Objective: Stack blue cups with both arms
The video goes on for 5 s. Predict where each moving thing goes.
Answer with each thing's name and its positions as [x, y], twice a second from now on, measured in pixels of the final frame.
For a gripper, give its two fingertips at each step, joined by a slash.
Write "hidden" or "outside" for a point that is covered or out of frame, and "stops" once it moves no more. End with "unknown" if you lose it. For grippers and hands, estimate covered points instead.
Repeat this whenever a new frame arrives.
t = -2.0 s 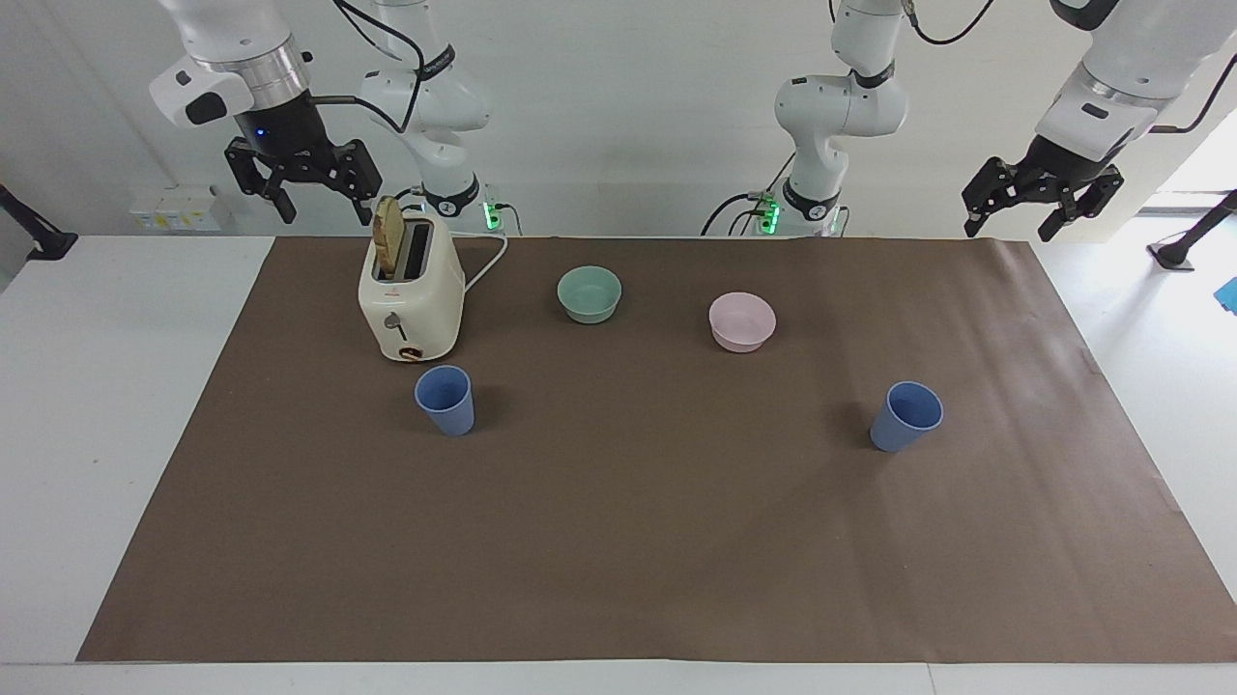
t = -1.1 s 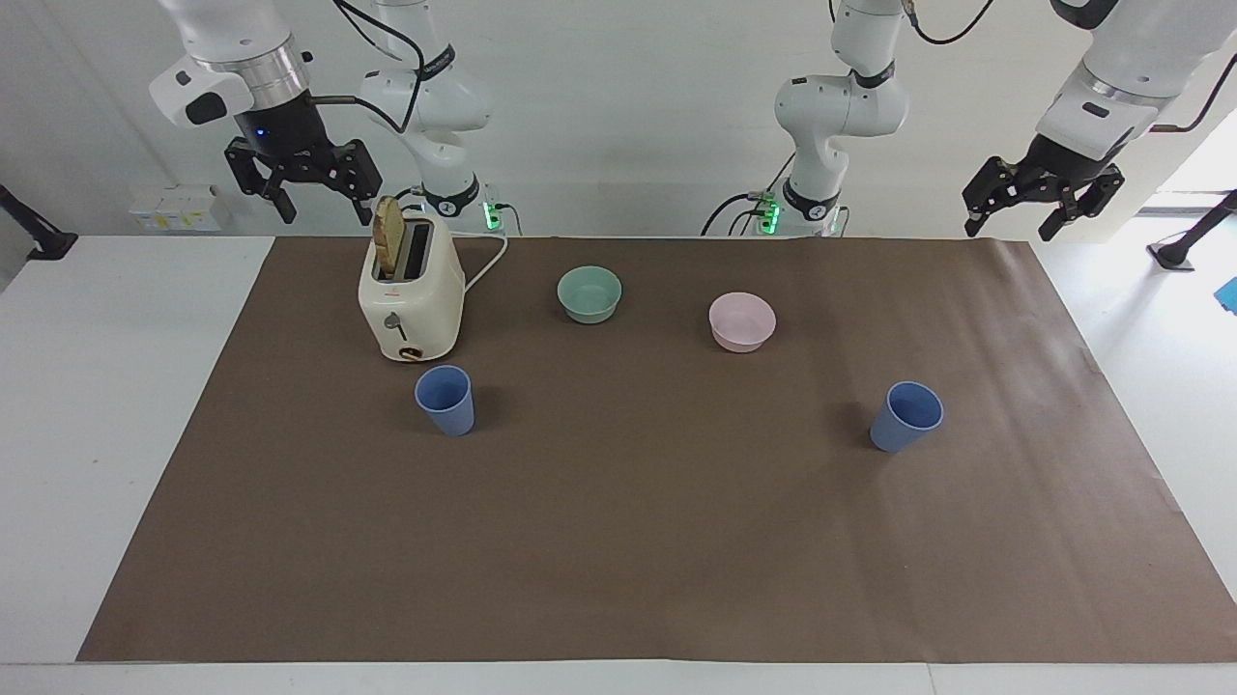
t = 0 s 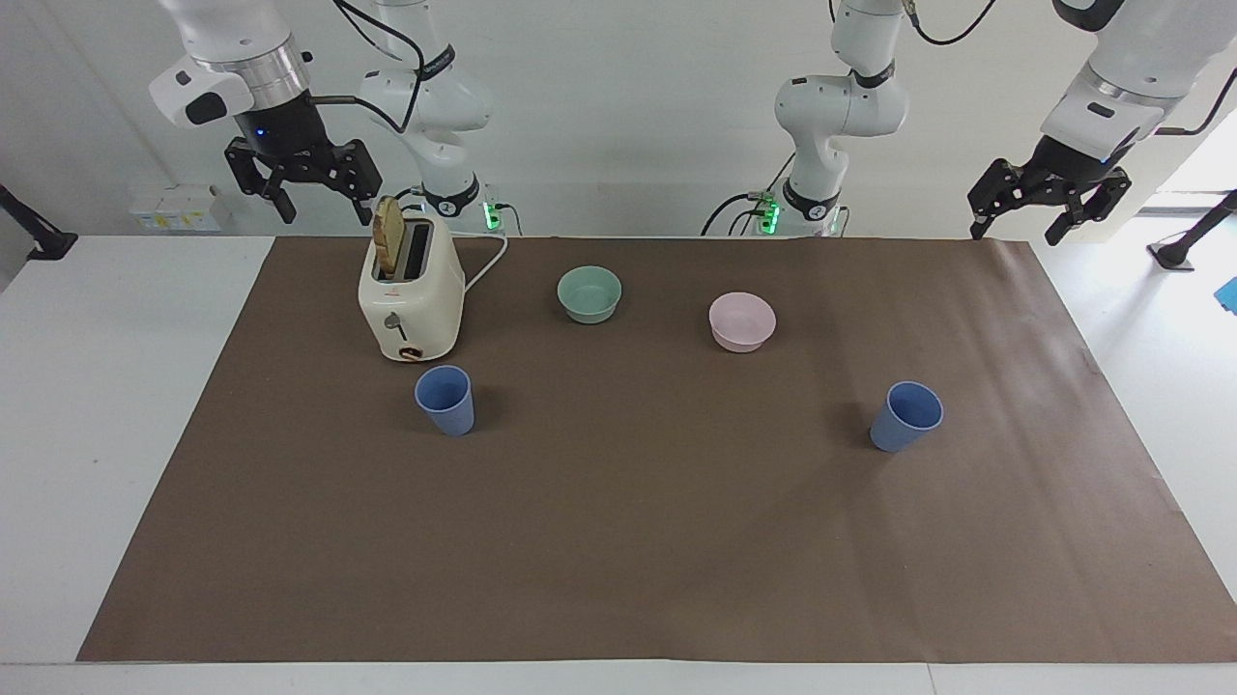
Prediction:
blue cup: [906, 417] [906, 417] [906, 417] [906, 417] [906, 417] [906, 417] [903, 417] [868, 418] [796, 412] [734, 402] [702, 401]
robot's left gripper: [981, 235]/[1051, 239] [970, 265]/[1038, 269] [969, 308]/[1033, 310] [951, 371]/[1013, 372] [928, 404]/[984, 406] [916, 416]/[957, 417] [928, 420]/[931, 420] [908, 422]/[911, 422] [813, 413]/[815, 413] [751, 402]/[754, 402] [724, 402]/[727, 402]

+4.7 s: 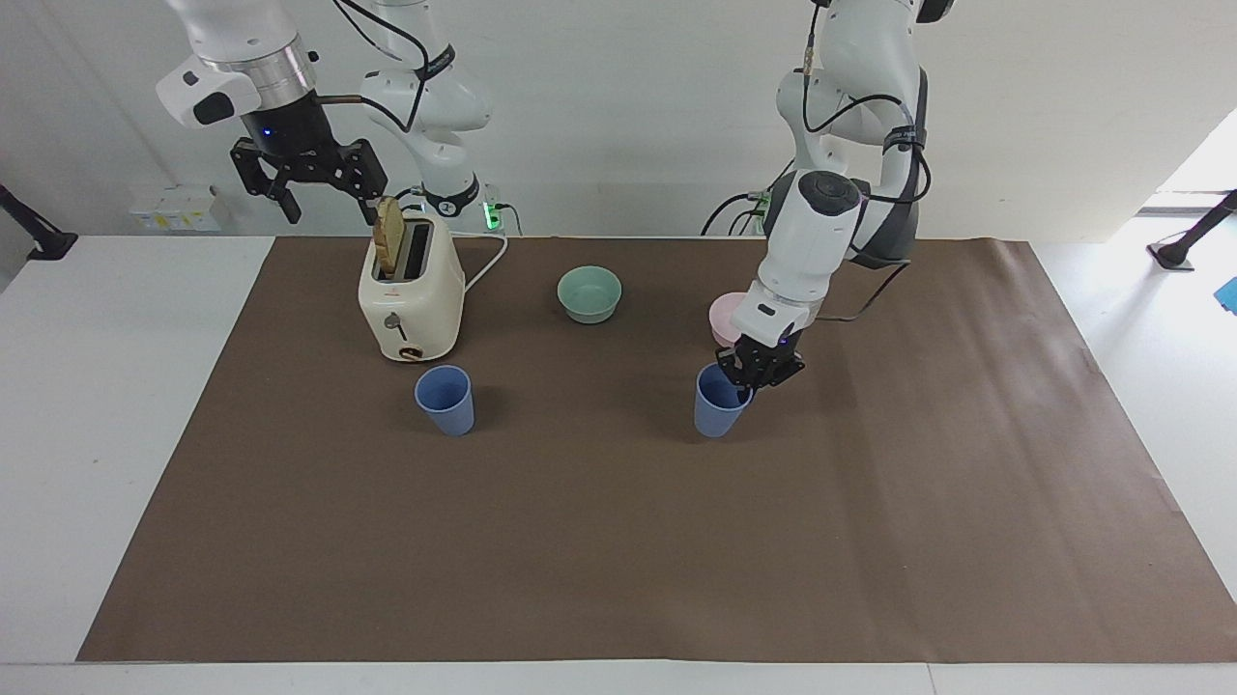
blue cup: [721, 400] [696, 402] stops
blue cup: [445, 400] [445, 400] [445, 400] [445, 400] [445, 400] [445, 400] [445, 400] [445, 400] [450, 398] [490, 385] [572, 366]
robot's left gripper: [743, 401]/[746, 401] [714, 404]/[717, 404] [712, 404]/[717, 404] [692, 399]/[736, 400] [742, 361]/[797, 361] [853, 323]/[916, 326] [930, 297]/[998, 301] [955, 292]/[1022, 295] [961, 278]/[1029, 281] stops
robot's right gripper: [299, 218]/[370, 220] [299, 219]/[370, 220] [301, 219]/[371, 220] [302, 222]/[373, 224] [321, 253]/[390, 253] [350, 316]/[412, 317] [372, 368]/[429, 368] [387, 387]/[439, 388] [423, 390]/[432, 390] [443, 385]/[446, 385] [551, 353]/[554, 353]

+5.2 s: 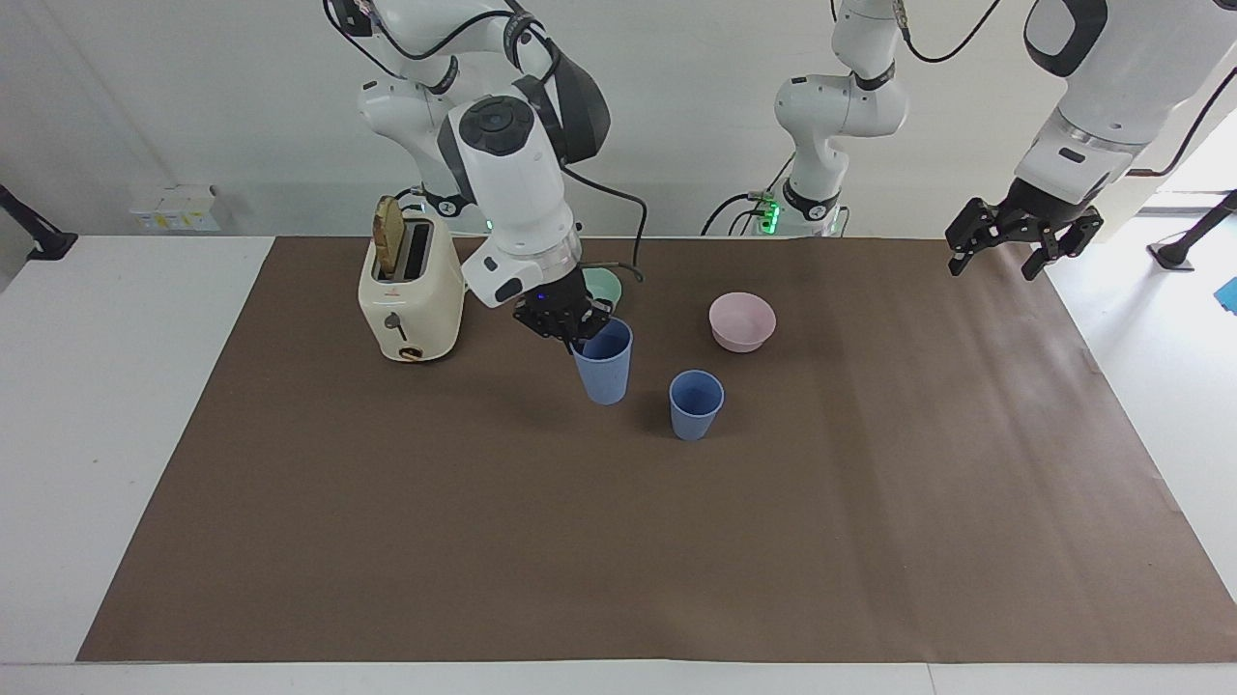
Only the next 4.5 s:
blue cup: [603, 359] [667, 359] [701, 361] [701, 369] [698, 382] [699, 386] [696, 394] stops
robot's right gripper: [574, 351]/[577, 351] [646, 344]/[649, 344] [679, 352]/[682, 353] [677, 356]/[680, 356] [667, 370]/[669, 370] [674, 378]/[677, 378] [668, 377]/[677, 379] [641, 371]/[693, 381] [531, 352]/[593, 357] [394, 317]/[465, 315]

